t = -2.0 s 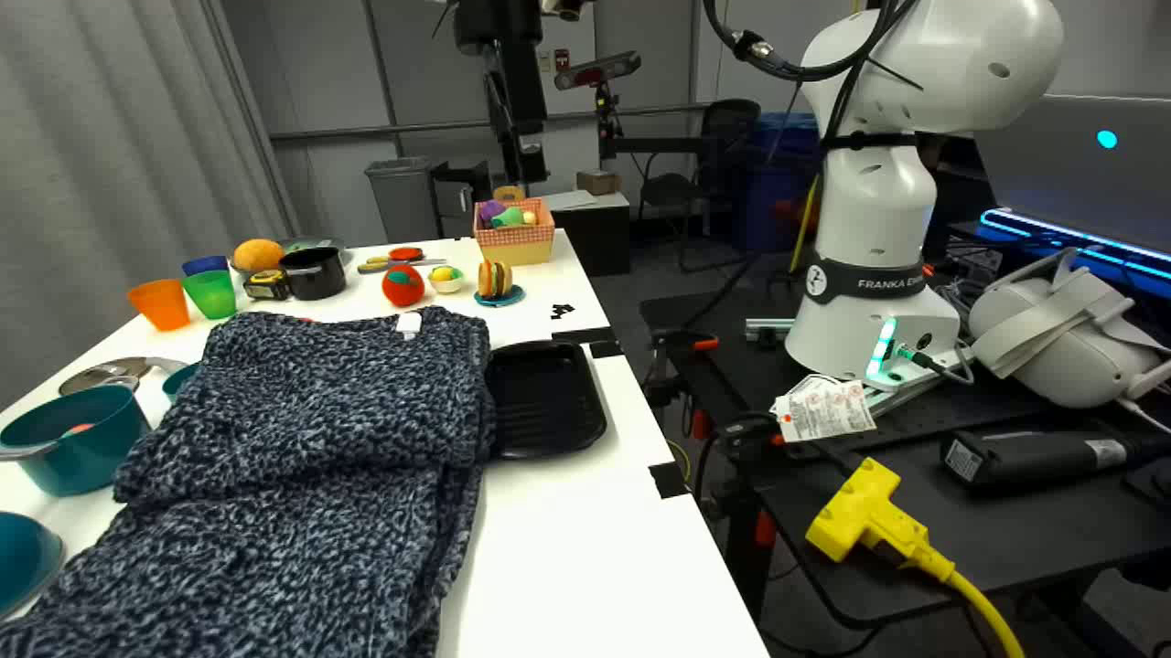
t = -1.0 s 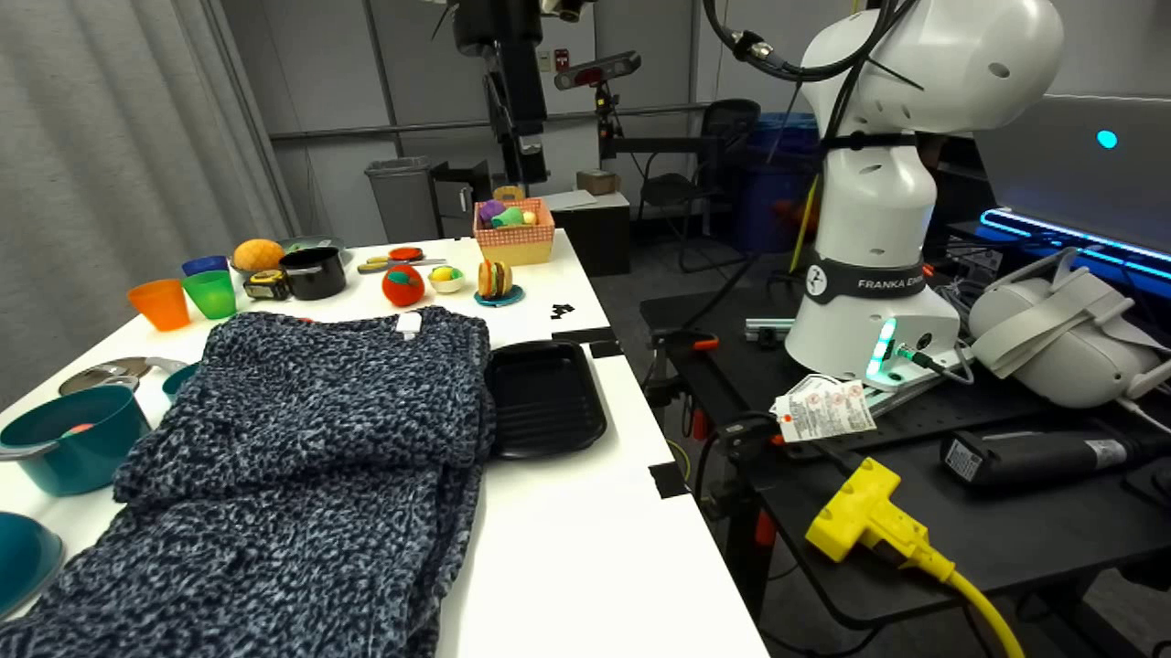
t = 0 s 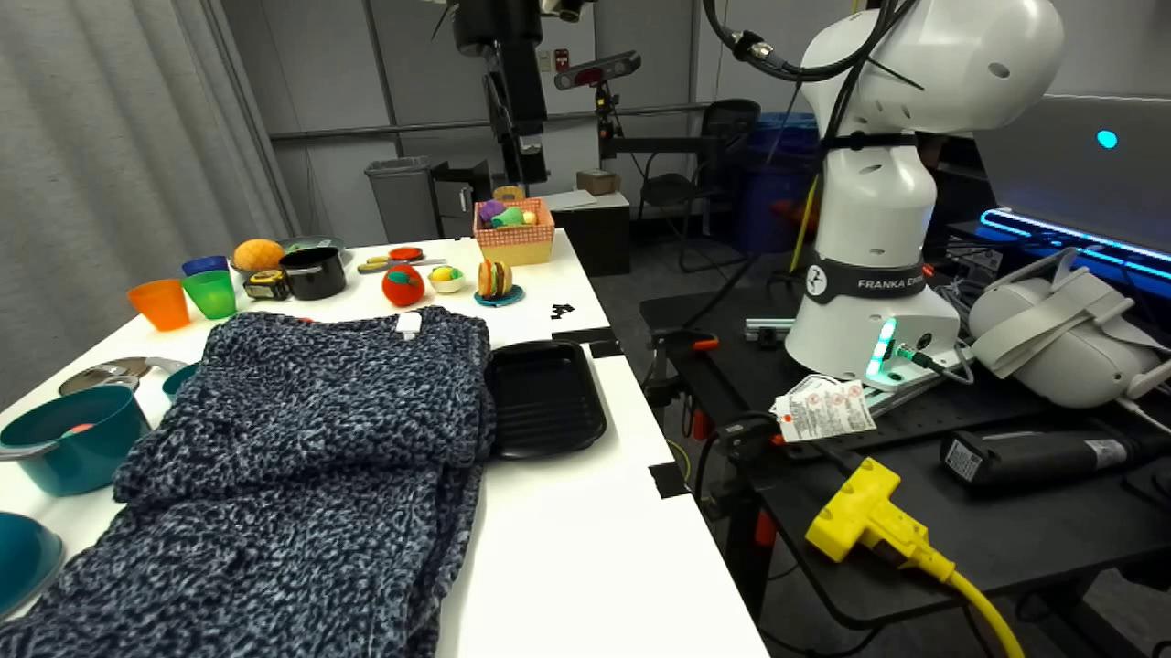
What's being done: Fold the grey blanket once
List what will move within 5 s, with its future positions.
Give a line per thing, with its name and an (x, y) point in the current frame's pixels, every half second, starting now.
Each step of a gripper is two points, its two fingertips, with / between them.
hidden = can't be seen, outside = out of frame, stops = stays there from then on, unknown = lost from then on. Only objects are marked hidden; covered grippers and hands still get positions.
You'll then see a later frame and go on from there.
gripper: (518, 180)/(533, 183) (492, 177)/(505, 182) (415, 214)/(420, 228) (415, 205)/(420, 218) (408, 248)/(427, 268) (410, 343)/(464, 376) (408, 377)/(474, 413) (365, 420)/(435, 465) (237, 548)/(263, 648) (232, 594)/outside (225, 595)/outside

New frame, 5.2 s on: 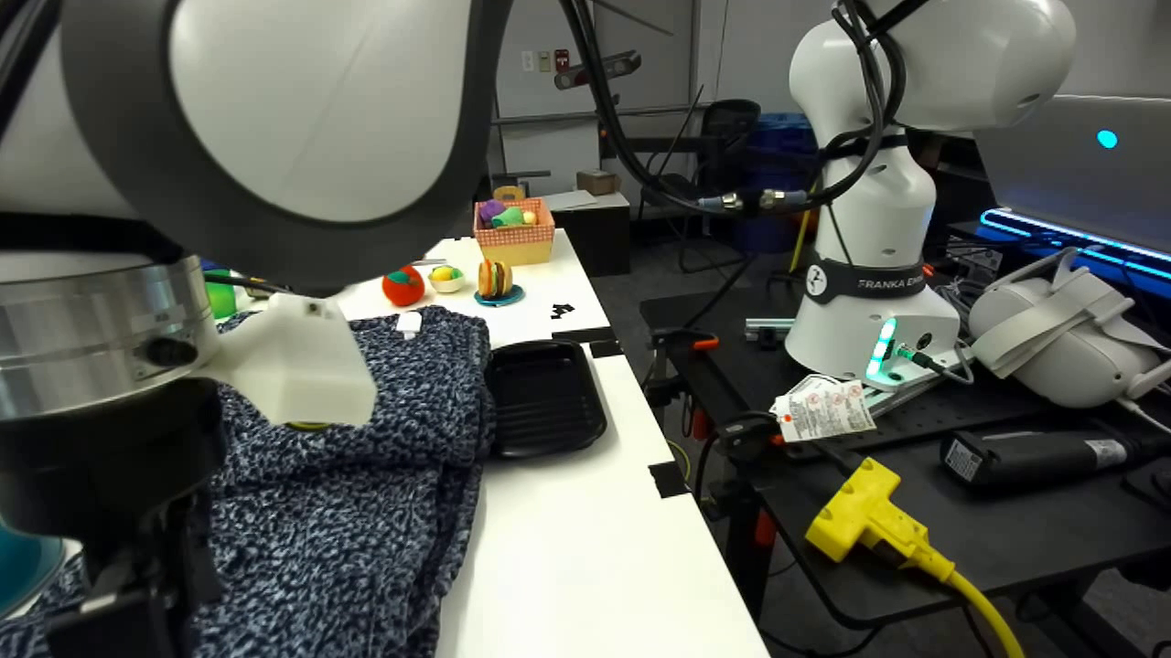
gripper: (200, 598)/outside (174, 613)/outside (179, 620)/outside (180, 617)/outside (189, 605)/outside (218, 591)/outside (255, 585)/outside (298, 569)/outside (412, 593)/outside (380, 611)/outside (359, 641)/outside

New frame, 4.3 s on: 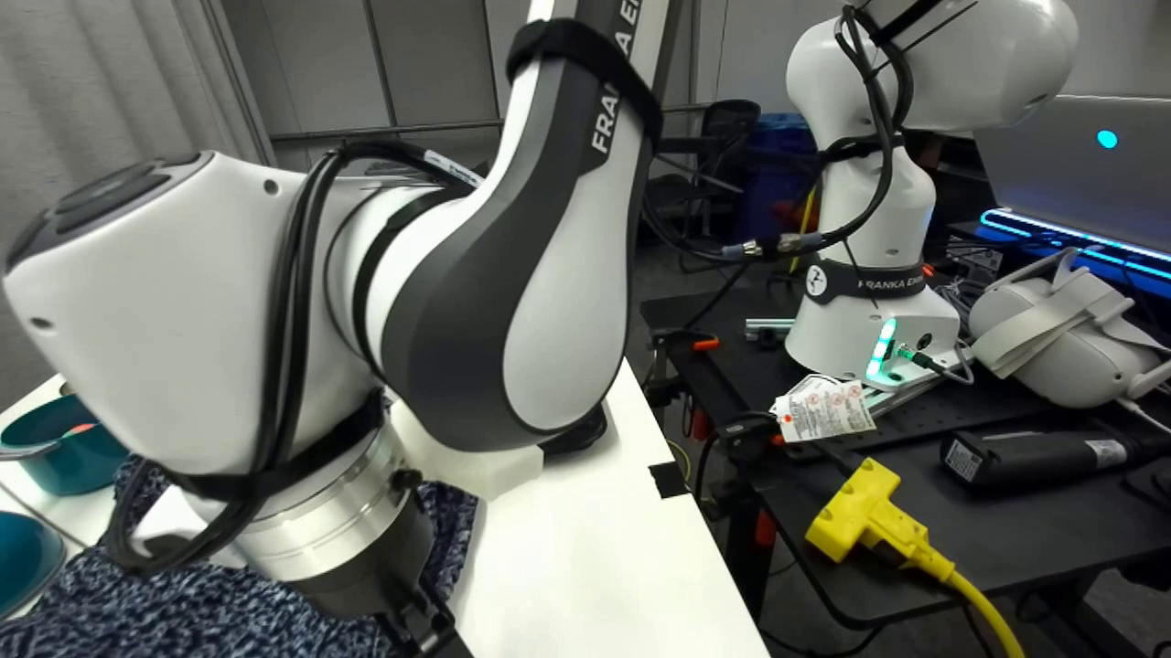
grey knitted blanket: (278, 493) (278, 493) (278, 493) (278, 493) (278, 493) (269, 492) (220, 475) (223, 372) (307, 318) (303, 368) (286, 434)
gripper: (407, 597)/outside (366, 633)/outside (329, 650)/outside outside outside outside (195, 413)/(190, 422) (279, 215)/(272, 219) (433, 190)/(428, 191) (490, 184)/(463, 190) (503, 162)/(457, 173)

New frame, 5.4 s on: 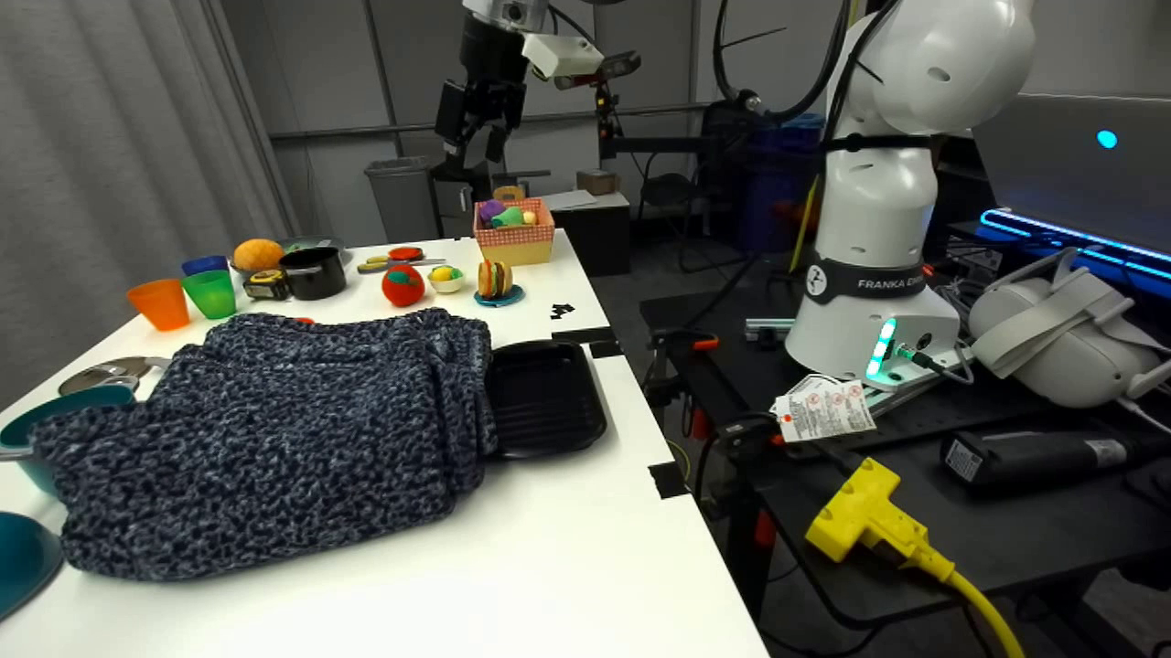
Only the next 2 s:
gripper: (490, 158)/(454, 171) (413, 182)/(390, 209) (357, 161)/(335, 202) (351, 158)/(324, 199) (350, 157)/(321, 198)

